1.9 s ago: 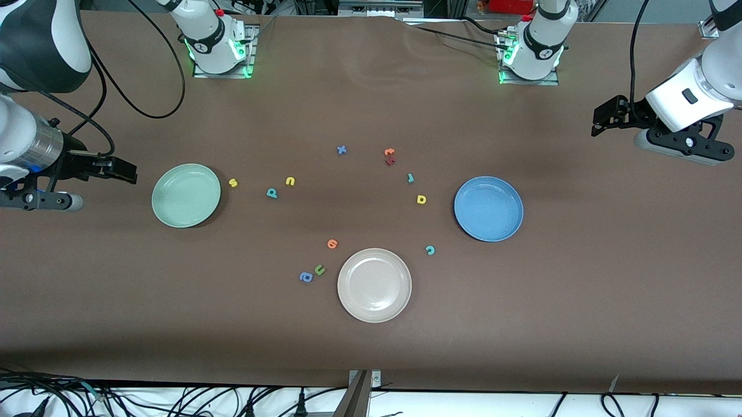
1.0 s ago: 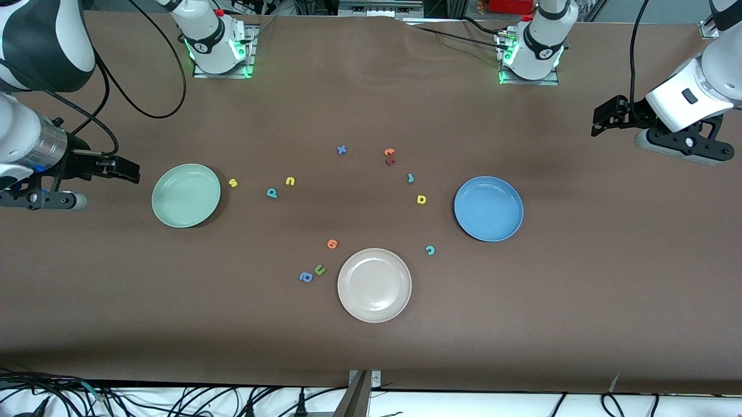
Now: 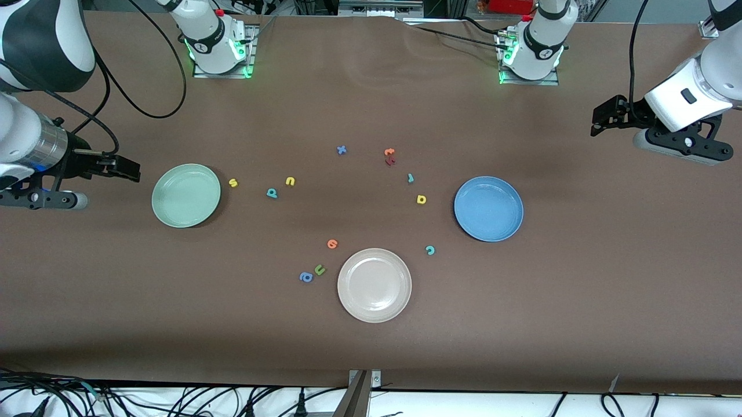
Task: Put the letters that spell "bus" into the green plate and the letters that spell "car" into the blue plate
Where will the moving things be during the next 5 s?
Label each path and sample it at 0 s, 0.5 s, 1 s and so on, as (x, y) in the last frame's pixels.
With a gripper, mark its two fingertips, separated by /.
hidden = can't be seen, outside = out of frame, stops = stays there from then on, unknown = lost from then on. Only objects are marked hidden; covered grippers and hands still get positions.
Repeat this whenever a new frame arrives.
robot's left gripper: (594, 132)/(638, 143) (593, 131)/(637, 143) (593, 131)/(637, 143) (592, 131)/(636, 143) (592, 131)/(636, 143) (592, 131)/(636, 143) (592, 131)/(636, 143) (592, 131)/(636, 143) (590, 131)/(634, 143) (581, 134)/(625, 146) (562, 147)/(603, 158)
robot's right gripper: (93, 176)/(137, 178) (94, 175)/(137, 178) (93, 175)/(137, 178) (94, 175)/(137, 178) (94, 175)/(137, 178) (94, 175)/(137, 178) (101, 173)/(145, 175) (174, 176)/(214, 181) (218, 192)/(252, 196) (248, 191)/(276, 194) (256, 195)/(281, 198)

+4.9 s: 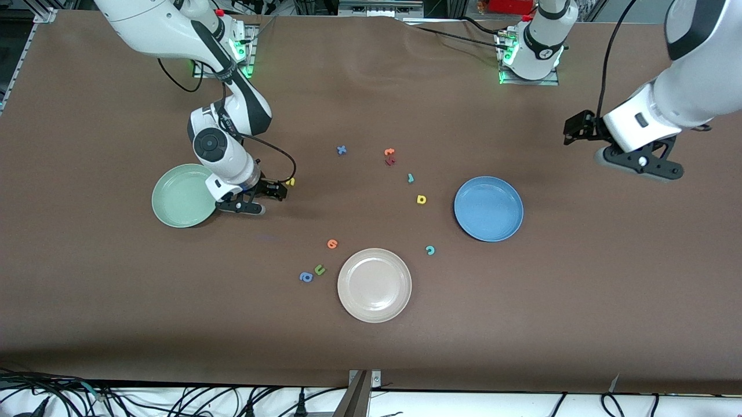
teal letter b: hidden (271, 192) hidden hidden hidden hidden (170, 197) stops
robot's left gripper: (567, 141)/(609, 153) (508, 194)/(546, 201) (439, 235)/(472, 243) (424, 242)/(447, 263) (426, 240)/(442, 264) (424, 238)/(436, 259) (426, 248)/(431, 256) (431, 247)/(436, 255) (470, 242)/(475, 250) (480, 231)/(485, 239) (480, 211)/(485, 219)
robot's right gripper: (254, 195)/(281, 198) (263, 194)/(283, 196) (267, 195)/(278, 197) (267, 195)/(277, 196) (216, 191)/(227, 191) (162, 196)/(174, 195) (155, 200)/(177, 197) (188, 186)/(219, 189) (226, 184)/(254, 177) (235, 186)/(255, 177) (232, 189)/(250, 180)

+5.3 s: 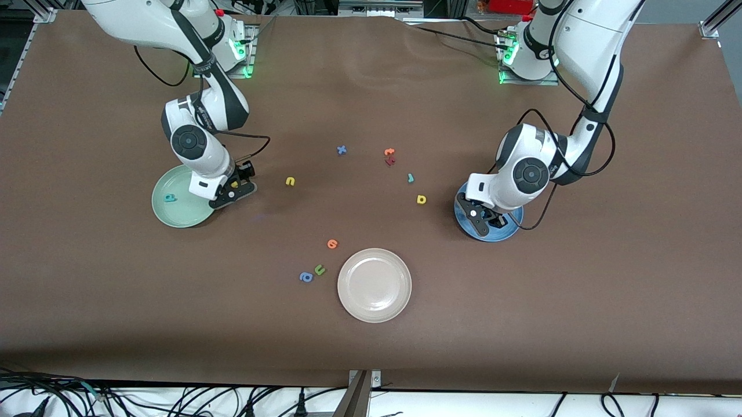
robot's left gripper: (476, 206)/(483, 217) (475, 194)/(495, 219) (454, 190)/(481, 207) (417, 189)/(447, 195) (410, 203)/(439, 207) (410, 197)/(432, 203) (416, 199)/(424, 201) (428, 193)/(437, 195) (463, 196)/(472, 198) (463, 195)/(479, 198) (430, 181)/(461, 181)
robot's right gripper: (228, 189)/(247, 180) (222, 188)/(241, 180) (222, 187)/(240, 179) (226, 186)/(237, 181) (228, 185)/(235, 182) (194, 181)/(202, 180) (169, 185)/(177, 184) (170, 188)/(188, 186) (192, 178)/(225, 179) (259, 171)/(289, 177) (275, 176)/(303, 180)

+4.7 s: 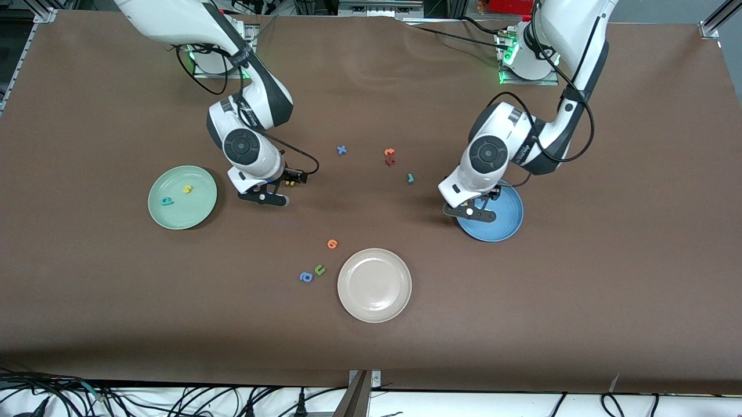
robot's left gripper: (455, 192)/(481, 197) (409, 172)/(439, 172) (398, 174)/(424, 176) (406, 175)/(417, 175) (407, 179)/(412, 180) (412, 179)/(418, 179) (454, 187)/(460, 188) (490, 199)/(496, 200) (485, 201)/(504, 205) (498, 200)/(537, 205) (540, 197)/(585, 201)
robot's right gripper: (270, 175)/(298, 180) (278, 177)/(302, 180) (282, 178)/(301, 180) (282, 180)/(301, 181) (283, 184)/(301, 185) (282, 183)/(301, 184) (288, 184)/(296, 185) (266, 185)/(274, 186) (198, 188)/(207, 188) (194, 198)/(202, 198) (173, 198)/(202, 197)

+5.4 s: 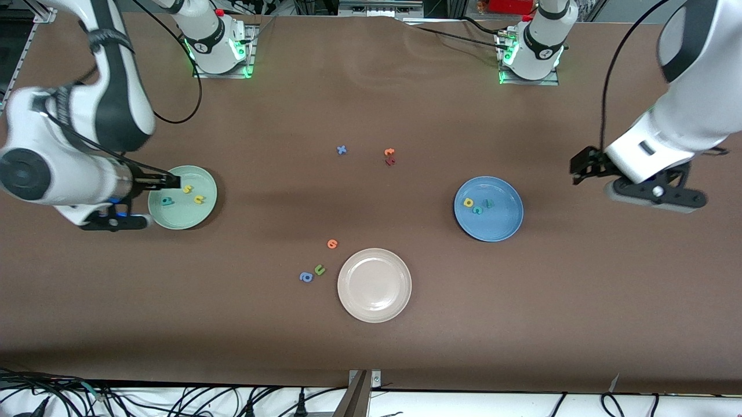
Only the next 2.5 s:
robot's left gripper: (577, 179)/(624, 188) (593, 148)/(641, 156) (600, 142)/(649, 150) (605, 144)/(653, 152) stops
robot's right gripper: (137, 184)/(175, 183) (89, 168)/(133, 170) (86, 163)/(131, 165) stops

